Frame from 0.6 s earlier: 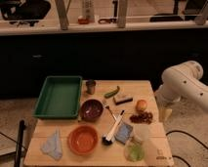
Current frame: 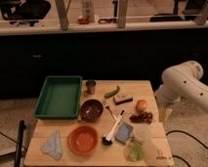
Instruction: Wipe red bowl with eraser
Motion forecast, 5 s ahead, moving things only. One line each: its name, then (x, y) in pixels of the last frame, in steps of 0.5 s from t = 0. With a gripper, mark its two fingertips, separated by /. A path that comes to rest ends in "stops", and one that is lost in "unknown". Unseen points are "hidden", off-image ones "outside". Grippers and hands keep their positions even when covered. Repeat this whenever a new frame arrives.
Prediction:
robot's right gripper: (162, 121)/(156, 98) (162, 121)/(156, 98) (162, 121)/(156, 98) (153, 119)/(147, 96) (148, 118)/(141, 96) (144, 116)/(137, 95) (141, 115)/(133, 94) (137, 113)/(129, 94) (134, 111)/(126, 93) (132, 110)/(125, 92) (131, 109)/(124, 91)

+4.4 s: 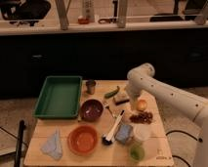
robot's right gripper: (133, 110)/(125, 92) (132, 109)/(124, 91) (131, 109)/(123, 92) (131, 109)/(123, 92) (131, 109)/(123, 93) (131, 109)/(124, 94) (132, 110)/(124, 94) (132, 110)/(125, 94) (133, 109)/(126, 95) stops

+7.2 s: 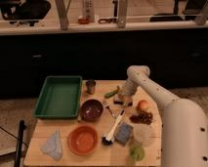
white and black eraser: (123, 100) (122, 100) (120, 100) (119, 100) (118, 99) (116, 99) (114, 101) (111, 106) (109, 110) (106, 115) (103, 120)
robot's right gripper: (124, 107)/(119, 98) (122, 102)/(122, 101) (121, 100)/(121, 99) (119, 97)/(118, 96) (119, 97)/(118, 96) (116, 99)/(115, 98) (111, 103)/(110, 102) (107, 107)/(106, 106) (106, 112)/(105, 111) (104, 117)/(103, 116) (101, 122)/(100, 122)

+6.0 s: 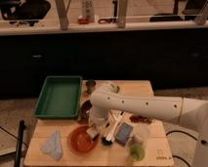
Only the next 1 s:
white and black eraser: (98, 129) (95, 132) (87, 134)
robot's right gripper: (95, 131)/(94, 130) (93, 133)/(92, 132) (85, 135)/(84, 135)

